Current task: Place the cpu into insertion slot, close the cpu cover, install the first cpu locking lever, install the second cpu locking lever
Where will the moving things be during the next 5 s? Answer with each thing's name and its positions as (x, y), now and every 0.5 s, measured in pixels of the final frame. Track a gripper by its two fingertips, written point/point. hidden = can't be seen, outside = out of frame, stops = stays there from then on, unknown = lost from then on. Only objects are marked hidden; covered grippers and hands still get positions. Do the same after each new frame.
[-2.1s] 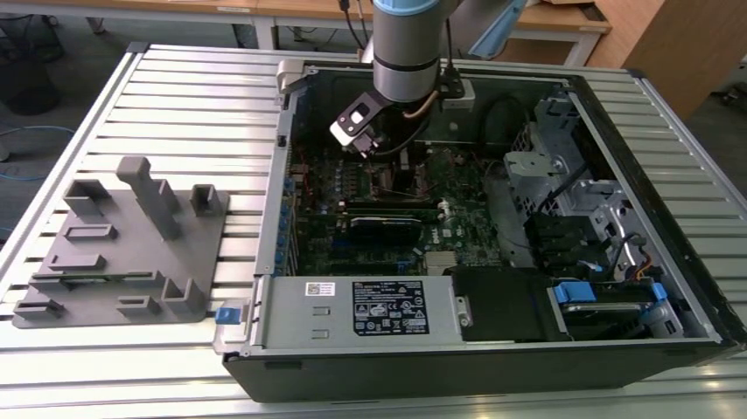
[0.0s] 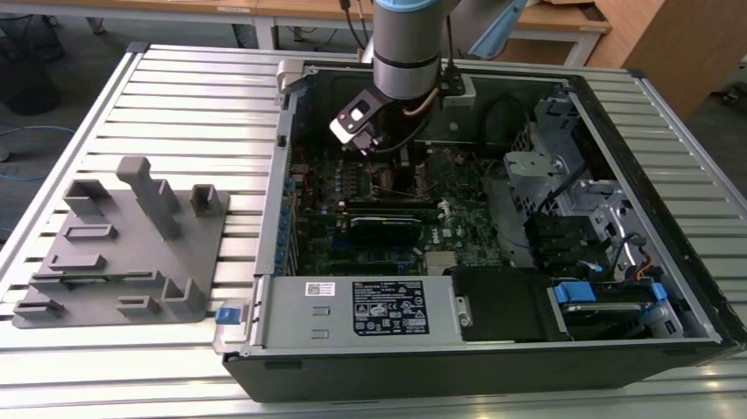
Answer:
gripper: (399, 204)/(395, 178) (400, 200)/(396, 174) (400, 198)/(396, 172) (400, 198)/(396, 171) (400, 198)/(396, 172) (400, 194)/(397, 177) (399, 190)/(398, 182) stops

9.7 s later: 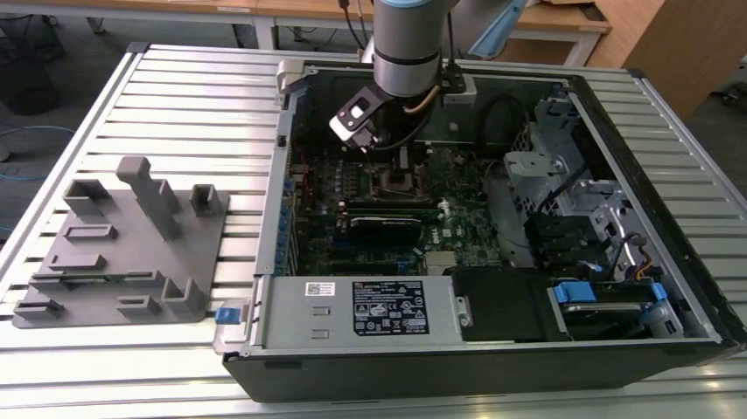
gripper: (397, 192)/(397, 192) (397, 192)/(397, 192) (397, 190)/(397, 190) (398, 186)/(398, 186) (399, 182)/(398, 181) stops

